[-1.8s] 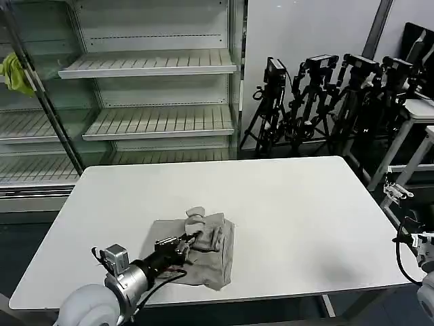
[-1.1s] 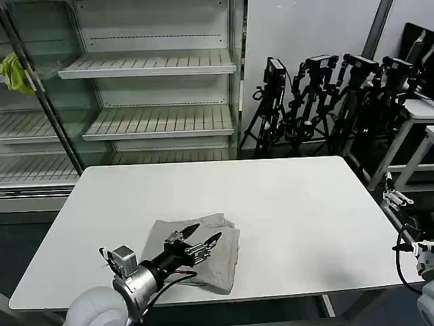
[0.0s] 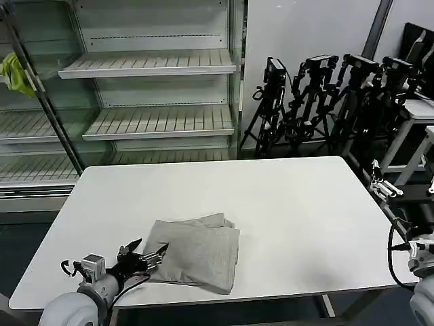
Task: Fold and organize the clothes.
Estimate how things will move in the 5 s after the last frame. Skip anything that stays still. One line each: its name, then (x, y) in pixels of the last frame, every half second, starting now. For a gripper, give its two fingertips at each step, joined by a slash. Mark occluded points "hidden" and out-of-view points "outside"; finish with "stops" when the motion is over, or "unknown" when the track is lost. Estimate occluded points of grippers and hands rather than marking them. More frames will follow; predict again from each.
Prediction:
gray shirt: (193, 253) (193, 253) (194, 253) (175, 248) (140, 241) (106, 234) (86, 228) (92, 225) (130, 229) (156, 232) (165, 236)
robot's left gripper: (144, 236)/(166, 240) (145, 241)/(167, 245) (158, 242)/(159, 243) (160, 244)/(161, 244) (139, 234)/(140, 234) (83, 217)/(85, 217) (32, 189)/(34, 189) (92, 202)/(94, 202) (159, 215)/(161, 216) (183, 214)/(207, 221) (182, 200)/(207, 207)
robot's right gripper: (379, 159)/(422, 155) (381, 159)/(425, 154) (379, 160)/(424, 155) (377, 162)/(421, 157) (370, 159)/(414, 154) (355, 156)/(396, 150) (355, 156)/(395, 151) (362, 161)/(403, 157) (366, 169)/(408, 165) (366, 173)/(407, 169) (343, 178)/(380, 174)

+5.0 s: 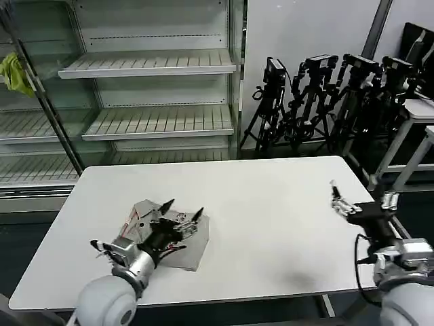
gray shirt: (165, 236) (165, 236) (165, 236) (165, 236) (165, 236) (169, 235) (189, 234) (209, 227) (229, 220) (231, 221) (234, 221)
robot's left gripper: (182, 200)/(207, 207) (131, 198)/(158, 202) (104, 211)/(133, 213) (95, 219)/(124, 220) (92, 220)/(122, 221) (90, 220)/(121, 221) (94, 220)/(125, 221) (103, 220)/(132, 221) (105, 221)/(134, 221) (111, 218)/(139, 219) (116, 199)/(145, 200)
robot's right gripper: (343, 178)/(380, 174) (267, 213)/(293, 206) (223, 249)/(247, 238) (202, 247)/(225, 240) (189, 239)/(207, 235) (194, 239)/(194, 239) (220, 238)/(220, 238) (259, 224)/(259, 224) (256, 208)/(270, 202) (265, 203)/(286, 194) (292, 203)/(315, 194)

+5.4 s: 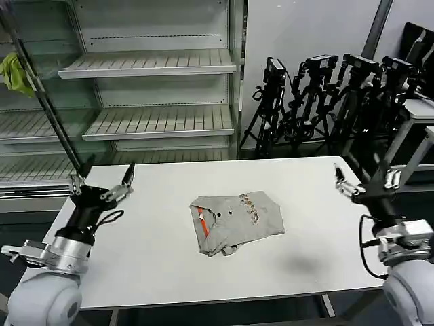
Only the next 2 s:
robot's left gripper: (100, 163)/(132, 167) (84, 138)/(121, 146) (80, 137)/(119, 144) (85, 141)/(121, 149) (92, 144)/(127, 153)
robot's right gripper: (331, 167)/(363, 160) (362, 155)/(403, 149) (383, 156)/(428, 155) stops

